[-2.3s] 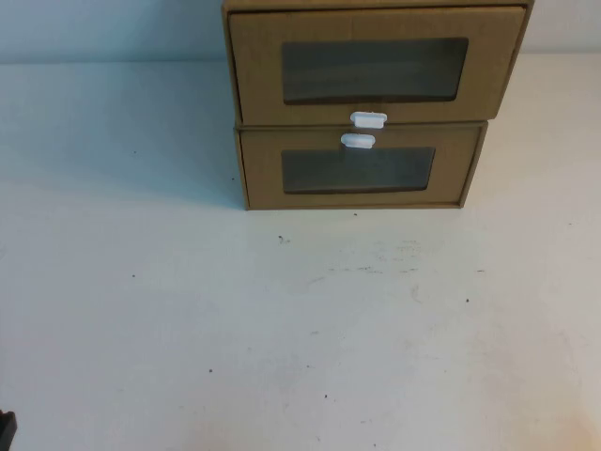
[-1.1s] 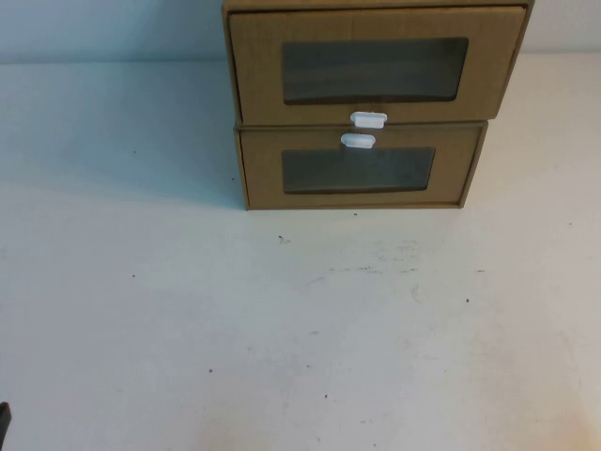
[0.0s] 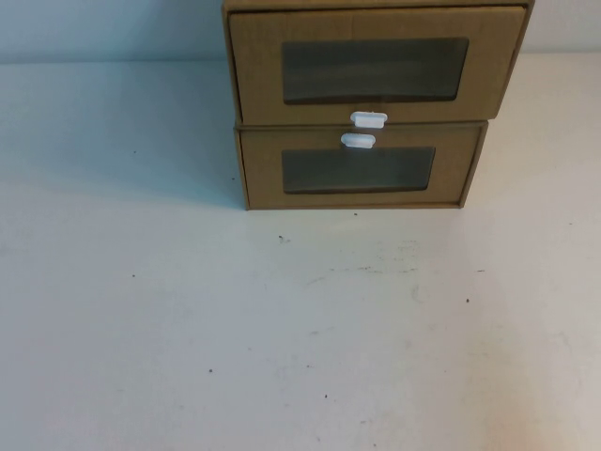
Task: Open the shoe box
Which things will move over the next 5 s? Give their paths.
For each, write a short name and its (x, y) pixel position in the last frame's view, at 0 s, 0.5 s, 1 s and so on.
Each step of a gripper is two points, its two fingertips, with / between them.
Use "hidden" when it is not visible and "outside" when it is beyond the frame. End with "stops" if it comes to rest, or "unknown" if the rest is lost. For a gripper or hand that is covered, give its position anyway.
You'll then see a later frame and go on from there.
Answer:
brown cardboard shoe box drawer: (376, 66) (376, 66) (376, 66) (376, 66) (376, 66) (376, 66) (377, 67) (381, 72) (384, 80) stops
left gripper: outside outside outside outside outside outside outside (303, 0)/(292, 4) (319, 0)/(316, 6) (321, 0)/(318, 8) (323, 0)/(320, 9)
right gripper: outside outside outside outside outside outside (404, 49)/(387, 161) (372, 112)/(362, 192) (393, 123)/(382, 190) (385, 145)/(379, 193) (390, 129)/(384, 169)

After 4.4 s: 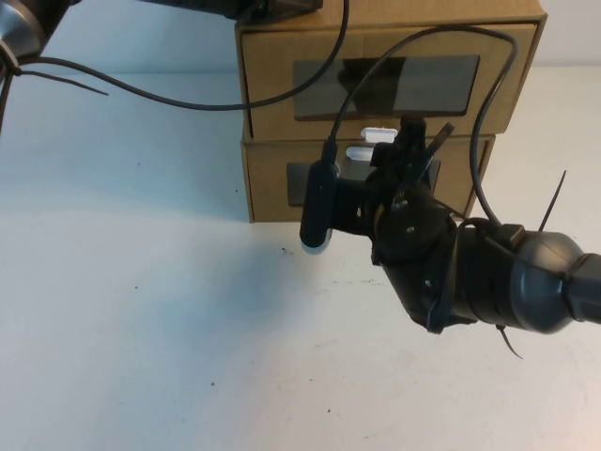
brown cardboard shoe box drawer: (385, 82) (387, 83) (389, 84) (389, 84) (387, 82) (385, 80) (388, 82) (397, 100) (405, 133) (407, 142) (405, 139)
left gripper: (320, 0)/(317, 8) (323, 0)/(320, 9) (324, 0)/(321, 9) (324, 0)/(321, 9) (324, 0)/(321, 9) (324, 0)/(321, 9) (323, 0)/(319, 7) (312, 0)/(302, 3) (312, 0)/(302, 3) (310, 0)/(300, 2) outside
right gripper: (384, 148)/(377, 198) (389, 133)/(383, 174) (391, 123)/(386, 157) (391, 125)/(387, 149) (389, 125)/(386, 140) (384, 120)/(382, 133) (386, 127)/(384, 139) (393, 174)/(390, 186) (399, 244)/(396, 256) (404, 261)/(396, 291) (402, 235)/(384, 356)

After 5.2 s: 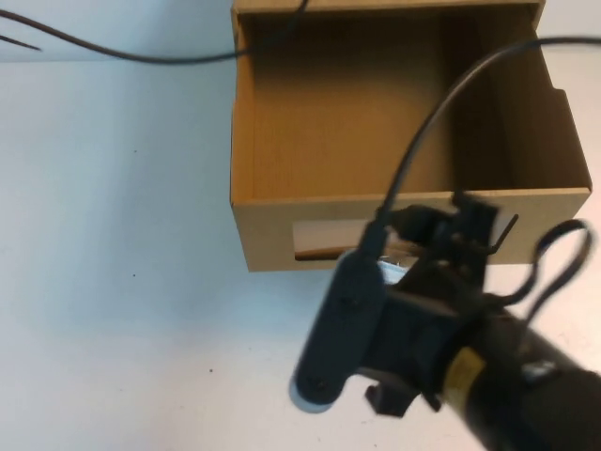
left gripper: outside outside outside outside (41, 257)/(51, 335) outside (2, 437)/(16, 435) (2, 416)/(14, 420) stops

